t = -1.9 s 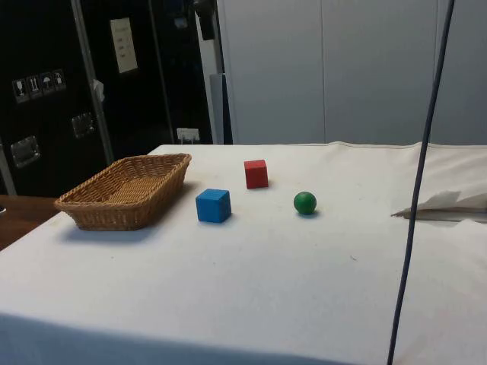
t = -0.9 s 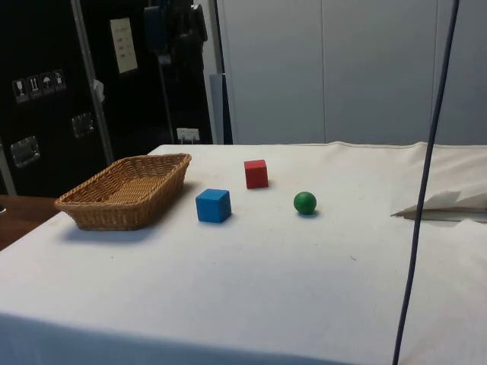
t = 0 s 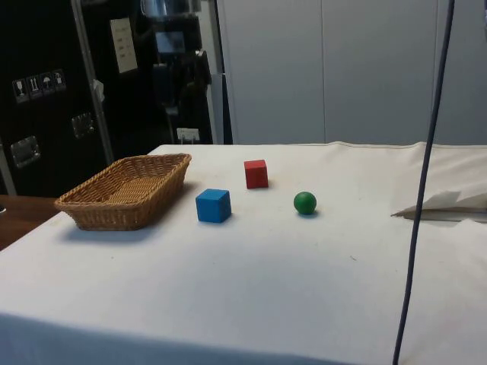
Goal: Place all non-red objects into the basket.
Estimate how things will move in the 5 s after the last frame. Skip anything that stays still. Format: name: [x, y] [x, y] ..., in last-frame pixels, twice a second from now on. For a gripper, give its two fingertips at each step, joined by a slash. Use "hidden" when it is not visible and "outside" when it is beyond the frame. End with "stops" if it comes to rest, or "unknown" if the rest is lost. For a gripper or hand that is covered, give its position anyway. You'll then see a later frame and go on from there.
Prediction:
blue cube: [213, 205] [213, 205] [213, 205] [213, 205] [213, 205] [213, 205] [213, 205] [212, 205] [205, 186] [191, 164] [166, 150]
black two-finger gripper: [176, 126]/[202, 113] [186, 154]/[208, 138] [190, 176]/[213, 159] [194, 197]/[215, 177] [198, 211]/[219, 190] [200, 217]/[221, 196] [203, 217]/[218, 199] [204, 217]/[216, 200] [196, 198]/[208, 182] [182, 176]/[196, 160] [157, 161]/[172, 147]

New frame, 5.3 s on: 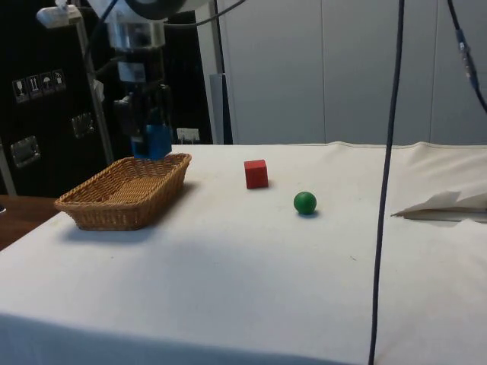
blue cube: [151, 142] [133, 148] [122, 160] [120, 179] [119, 196] stops
black two-finger gripper: [142, 152]/[157, 139] [123, 159]/[139, 145] [112, 170]/[128, 156] [109, 188]/[129, 172] [106, 202]/[132, 184] [102, 194]/[131, 176] [98, 169]/[128, 154] [105, 149]/[135, 135] [119, 132]/[149, 120] [139, 118]/[166, 106] [160, 104]/[183, 93]

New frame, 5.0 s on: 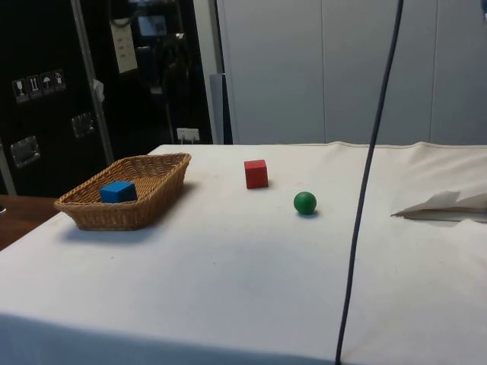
black two-finger gripper: [160, 104]/[183, 93] [186, 99]/[207, 87] [218, 108]/[236, 96] [244, 115]/[257, 104] [268, 127]/[278, 116] [291, 144]/[298, 133] [300, 162]/[306, 149] [303, 178]/[308, 164] [305, 194]/[310, 178] [305, 206]/[310, 190] [303, 212]/[308, 196]

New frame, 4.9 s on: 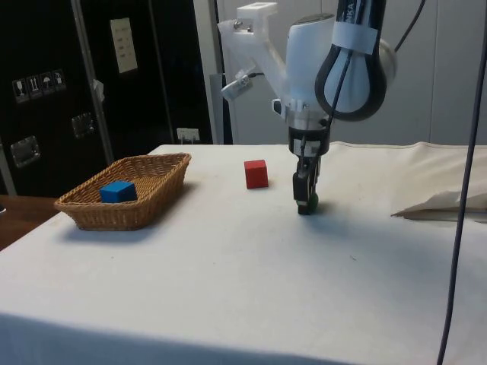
green ball: [307, 202] [304, 197] [289, 174] [273, 151] [253, 133] [230, 117] [207, 102] [184, 117] [163, 141] [148, 154] [151, 165]
black two-finger gripper: [304, 213]/[309, 197] [301, 209]/[307, 193] [284, 186]/[291, 171] [268, 163]/[276, 149] [247, 145]/[257, 131] [224, 129]/[235, 115] [201, 113]/[212, 100] [177, 128]/[189, 114] [156, 153]/[167, 138] [142, 165]/[154, 151] [145, 176]/[156, 161]

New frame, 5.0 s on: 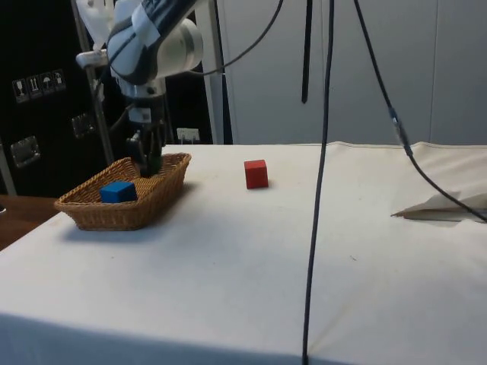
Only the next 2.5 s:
green ball: [151, 165] [154, 170] [157, 175] [165, 174] stops
black two-finger gripper: [145, 176]/[156, 161] [143, 175]/[158, 160] [141, 173]/[161, 158] [144, 157]/[165, 143] [141, 147]/[163, 133] [138, 137]/[161, 124]

